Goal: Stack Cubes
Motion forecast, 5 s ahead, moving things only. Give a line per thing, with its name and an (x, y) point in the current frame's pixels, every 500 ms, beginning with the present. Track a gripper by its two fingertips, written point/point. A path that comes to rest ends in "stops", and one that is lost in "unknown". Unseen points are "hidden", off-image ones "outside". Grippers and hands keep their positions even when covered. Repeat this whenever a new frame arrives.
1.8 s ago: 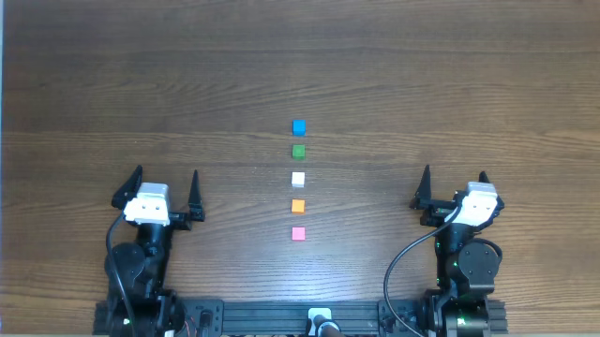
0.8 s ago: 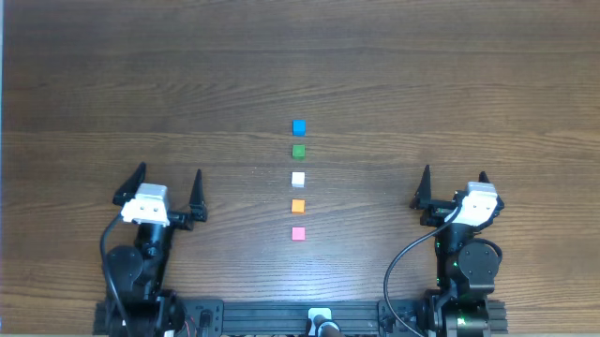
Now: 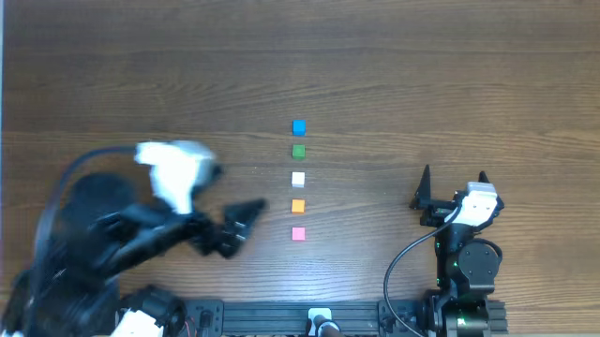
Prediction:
robot's left gripper: (223, 170)/(264, 198) (279, 197)/(324, 208) (276, 223)/(323, 222) (275, 236)/(318, 231) (278, 237)/(318, 238) (282, 236)/(313, 238) (287, 237)/(307, 238) (290, 236)/(305, 237) (293, 236)/(303, 236) (284, 240)/(293, 240) (294, 179)/(304, 178)

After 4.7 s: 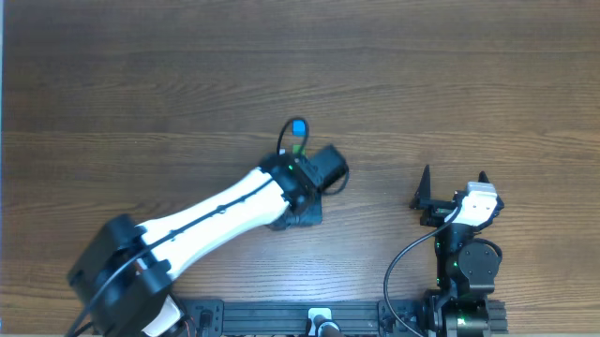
robot's left gripper: (290, 219)/(299, 219) (293, 166)/(303, 165) (294, 173)/(303, 173) (295, 175)/(304, 175) (294, 179)/(303, 179) (295, 178)/(304, 179) (295, 178)/(304, 179) (295, 179)/(303, 179) (293, 178)/(304, 178) (284, 179)/(310, 180) (290, 201)/(318, 203)

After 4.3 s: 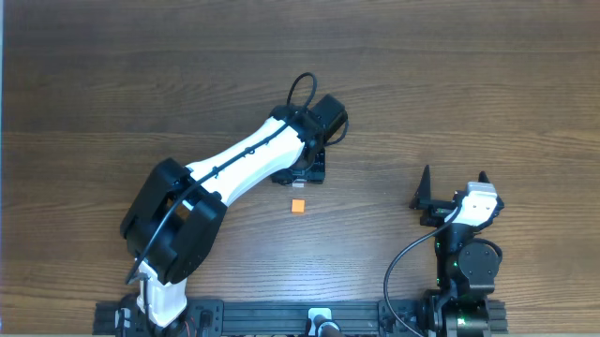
robot's left gripper: (287, 178)/(310, 178) (281, 193)/(308, 194) (289, 209)/(316, 209) (290, 212)/(315, 212) (290, 213)/(308, 213) (296, 213)/(301, 213) (289, 210)/(298, 210) (290, 179)/(299, 178) (292, 173)/(301, 173) stops

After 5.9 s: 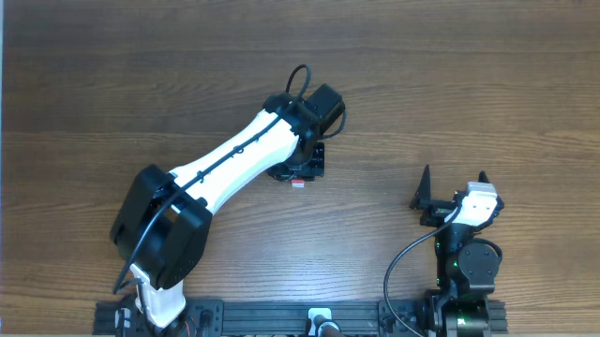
robot's left gripper: (295, 177)/(303, 177) (295, 177)/(303, 177) (295, 177)/(303, 177) (294, 178)/(303, 178) (295, 178)/(303, 178) (293, 178)/(305, 178) (290, 178)/(308, 178) (286, 145)/(309, 143) (273, 139)/(318, 137) (161, 94)/(217, 80) (86, 133)/(142, 111)

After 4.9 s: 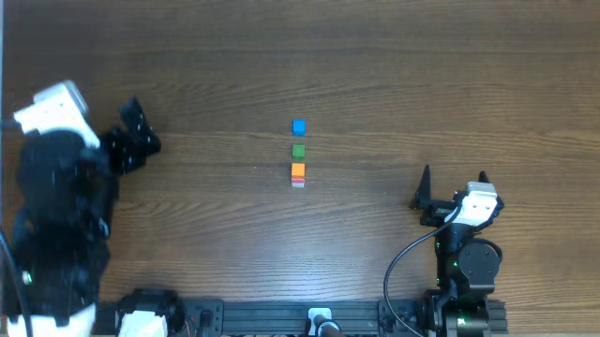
robot's left gripper: (80, 127)/(137, 102) (101, 176)/(150, 155) (111, 189)/(159, 174) (113, 187)/(160, 170) (143, 176)/(189, 168) (150, 176)/(196, 170) (148, 176)/(194, 169) (141, 172)/(188, 170) stops

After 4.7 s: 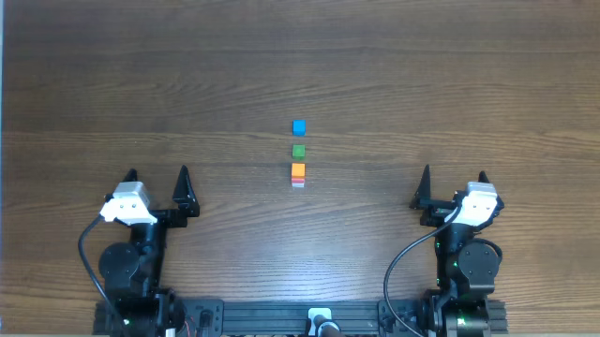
robot's right gripper: (428, 167)/(479, 172) (430, 166)/(481, 173) (408, 173)/(461, 166) (353, 128)/(409, 100) (279, 112)/(329, 100) (270, 150)/(313, 144) (273, 155)/(312, 151) (282, 147)/(318, 145) (287, 149)/(315, 147) (292, 149)/(311, 148) (295, 151)/(311, 150)

